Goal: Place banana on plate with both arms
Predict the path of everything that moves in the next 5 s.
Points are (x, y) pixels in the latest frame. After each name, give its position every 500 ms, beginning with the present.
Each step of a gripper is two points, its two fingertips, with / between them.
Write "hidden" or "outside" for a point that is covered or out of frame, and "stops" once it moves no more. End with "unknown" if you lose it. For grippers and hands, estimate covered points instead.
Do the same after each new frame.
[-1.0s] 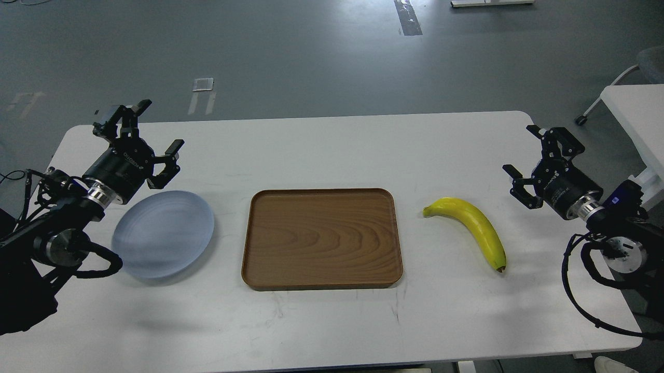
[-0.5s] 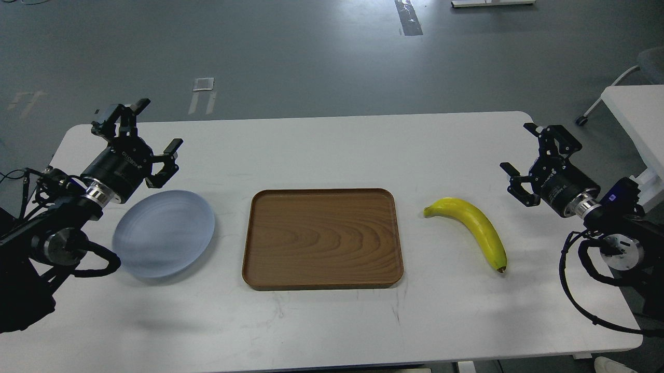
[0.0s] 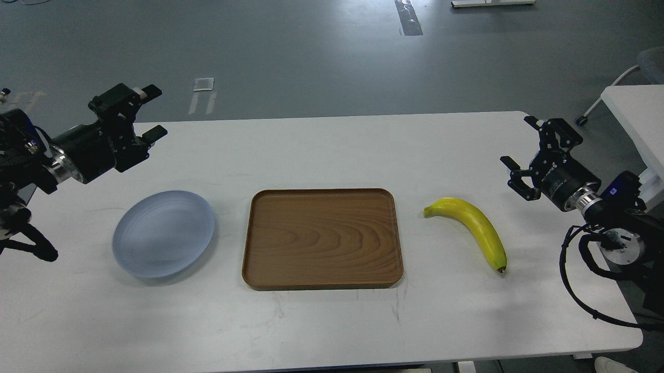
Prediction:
light blue plate: (164, 234) (164, 234) (164, 234) (164, 234) (166, 222) (168, 207) (234, 199) (308, 211) (329, 227) (339, 235) (344, 237)
robot's left gripper: (154, 86)/(163, 123) (157, 179)/(125, 177) (124, 216)/(89, 214) (132, 225)/(106, 225) (121, 227)/(120, 228) (122, 221)/(122, 221) (182, 156)/(182, 156) (280, 183)/(280, 183) (299, 196)/(299, 196) (311, 205)/(311, 205) (331, 199)/(302, 189)

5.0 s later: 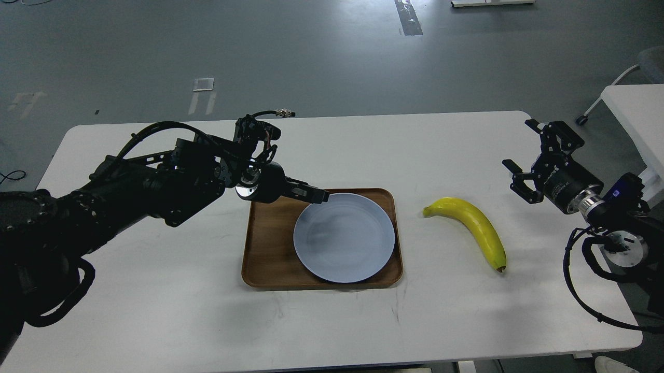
yellow banana: (473, 227) (473, 227) (473, 227) (473, 227) (473, 227) (473, 227) (471, 225) (457, 205) (442, 186) (366, 204) (343, 224)
robot's left gripper: (330, 200)/(301, 190) (288, 80)/(277, 113) (201, 105)/(221, 143) (193, 106)/(215, 143) (191, 105)/(213, 142) (191, 104)/(213, 141) (187, 102)/(209, 140) (181, 100)/(204, 138) (178, 97)/(201, 135) (177, 97)/(200, 134) (174, 94)/(198, 132)
robot's right gripper: (532, 120)/(509, 157) (533, 117)/(509, 154) (524, 123)/(504, 160) (478, 114)/(494, 140) (468, 201)/(499, 195) (463, 220)/(495, 207) (462, 231)/(490, 218) (473, 230)/(481, 226) (456, 186)/(464, 183) (360, 204)/(368, 200) (340, 228)/(355, 221)

